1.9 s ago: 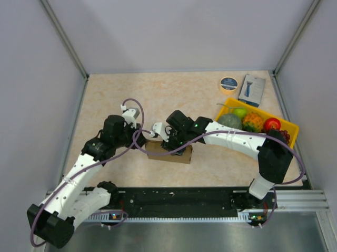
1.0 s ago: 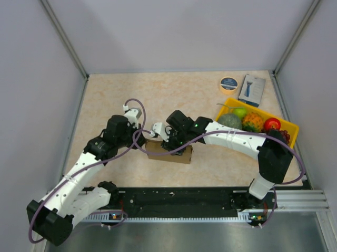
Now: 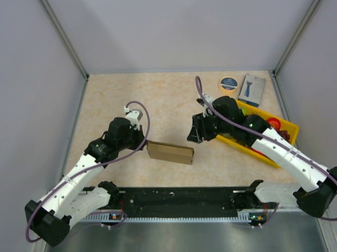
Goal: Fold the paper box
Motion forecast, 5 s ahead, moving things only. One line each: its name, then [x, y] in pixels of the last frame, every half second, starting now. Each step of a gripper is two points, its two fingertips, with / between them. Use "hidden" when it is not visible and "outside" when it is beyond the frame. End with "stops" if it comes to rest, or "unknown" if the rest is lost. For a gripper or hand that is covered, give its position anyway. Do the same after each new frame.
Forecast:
robot's right gripper: [188, 138]/[196, 135] [195, 151]/[199, 150] [194, 155]/[197, 154] [194, 153]/[194, 153] [195, 153]/[195, 153] [196, 153]/[196, 153] [195, 152]/[195, 152] [194, 153]/[194, 153] [192, 155]/[197, 152] [168, 132]/[170, 132] [161, 141]/[161, 141]

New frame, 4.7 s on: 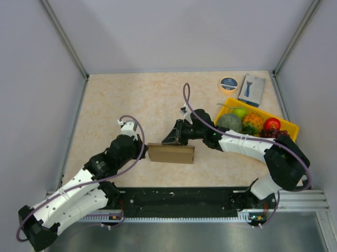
robot's left gripper: [147, 147]/[147, 147] [149, 147]/[149, 147] [137, 152]/[148, 152] [141, 140]/[151, 138] [144, 147]/[152, 145] [146, 148]/[151, 147] [145, 149]/[150, 147] [141, 147]/[151, 143] [144, 146]/[152, 141] [144, 142]/[153, 136] [148, 144]/[151, 142]
robot's right gripper: [162, 142]/[162, 142] [163, 145]/[163, 145] [165, 146]/[165, 146] [165, 146]/[165, 146] [164, 148]/[164, 148] [166, 149]/[166, 149] [182, 144]/[182, 144] [187, 153]/[187, 153] stops

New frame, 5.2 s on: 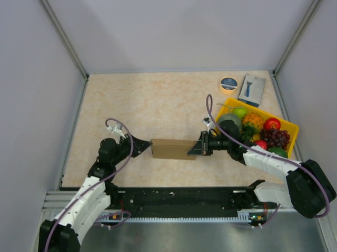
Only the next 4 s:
brown cardboard box: [174, 149] [171, 151] [162, 155] [152, 159] [146, 162] [144, 162] [135, 160] [117, 150] [103, 146]
robot's left gripper: [149, 144]/[151, 143] [146, 151]/[148, 150] [138, 154]/[148, 152] [140, 156]/[150, 154] [142, 156]/[156, 156] [157, 155]/[172, 166] [145, 158]/[154, 163] [123, 143]/[131, 145] [104, 141]/[112, 141]
robot's right gripper: [188, 153]/[188, 153] [197, 162]/[201, 161] [196, 165]/[204, 166] [190, 173]/[194, 175] [156, 116]/[165, 117] [202, 143]/[214, 143] [204, 145]/[216, 144] [203, 144]/[215, 143] [201, 143]/[212, 142]

